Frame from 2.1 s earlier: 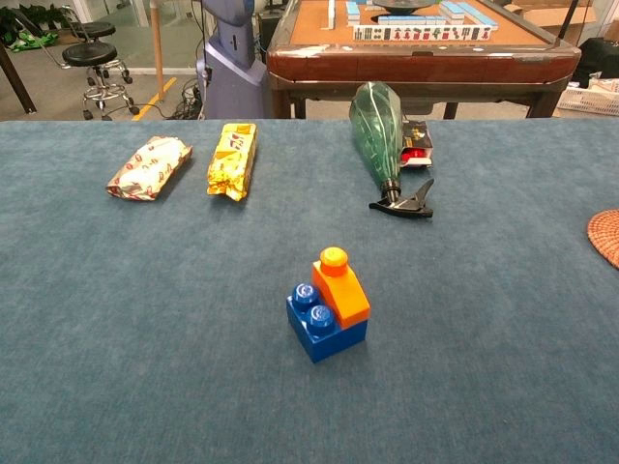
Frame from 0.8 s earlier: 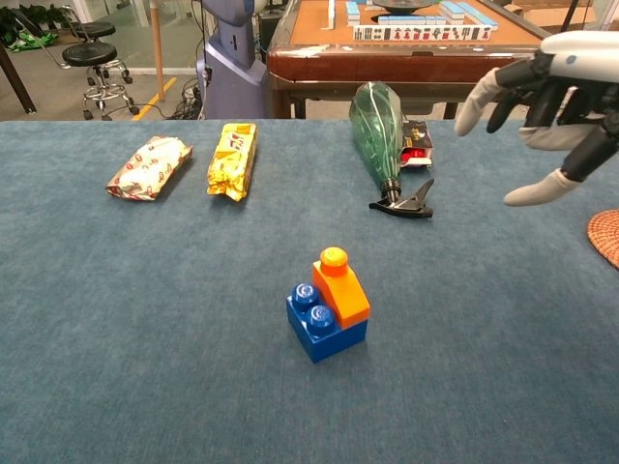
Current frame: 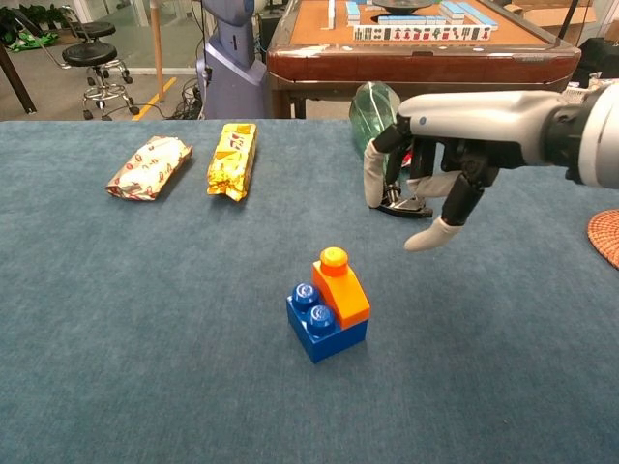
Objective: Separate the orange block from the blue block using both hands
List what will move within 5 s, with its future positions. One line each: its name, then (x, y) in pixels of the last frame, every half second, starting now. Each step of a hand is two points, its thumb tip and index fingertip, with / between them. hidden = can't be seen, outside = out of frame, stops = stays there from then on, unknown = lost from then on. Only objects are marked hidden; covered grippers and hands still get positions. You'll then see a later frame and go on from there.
orange block: (340, 288) (340, 288) (340, 288) (340, 288) (340, 288) (340, 288) (340, 287) (340, 279) (349, 225) (344, 146) (333, 107)
blue block: (326, 320) (326, 320) (326, 320) (326, 320) (326, 320) (326, 320) (327, 319) (328, 311) (333, 257) (326, 179) (315, 141)
left robot hand: outside outside outside outside outside outside outside outside outside (50, 256)/(82, 149) (148, 232)/(169, 130)
right robot hand: (408, 246)/(373, 203) (374, 257)/(343, 218) (361, 267)/(333, 231) (356, 271)/(329, 237) (345, 273)/(320, 240) (337, 275)/(316, 250) (337, 273)/(319, 255) (336, 265)/(320, 249) (346, 210)/(332, 193) (344, 128)/(329, 110) (330, 88)/(321, 70)

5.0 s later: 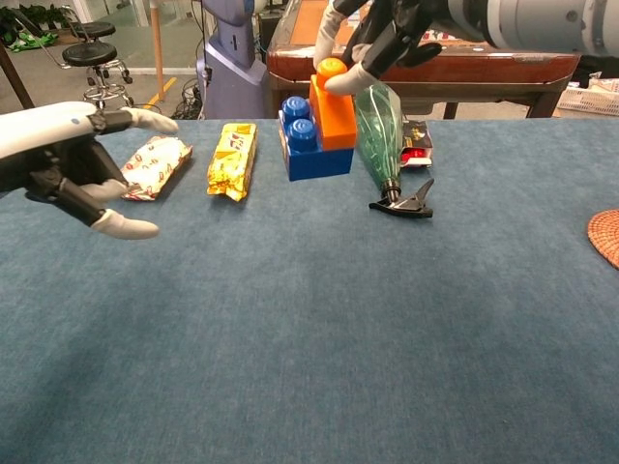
orange block: (333, 104) (322, 98) (307, 107) (294, 117) (287, 118) (284, 121) (282, 110) (313, 114) (368, 235) (350, 203) (350, 203)
blue block: (314, 139) (303, 131) (291, 144) (280, 152) (273, 156) (269, 160) (269, 167) (262, 196) (250, 258) (225, 268) (225, 268)
left robot hand: (155, 230)/(175, 129) (236, 193)/(222, 92) (252, 201)/(235, 125) (274, 194)/(245, 135) (274, 188)/(241, 132) (273, 188)/(237, 136) (274, 193)/(233, 143) (260, 226)/(229, 169) (240, 255)/(228, 191) (189, 223)/(170, 131) (43, 202)/(60, 103)
right robot hand: (329, 86)/(320, 68) (319, 79)/(311, 58) (298, 87)/(291, 69) (287, 98)/(278, 78) (276, 98)/(269, 79) (276, 100)/(268, 81) (274, 88)/(267, 71) (310, 95)/(302, 76) (355, 197)/(343, 160) (422, 165)/(399, 116) (584, 168)/(550, 110)

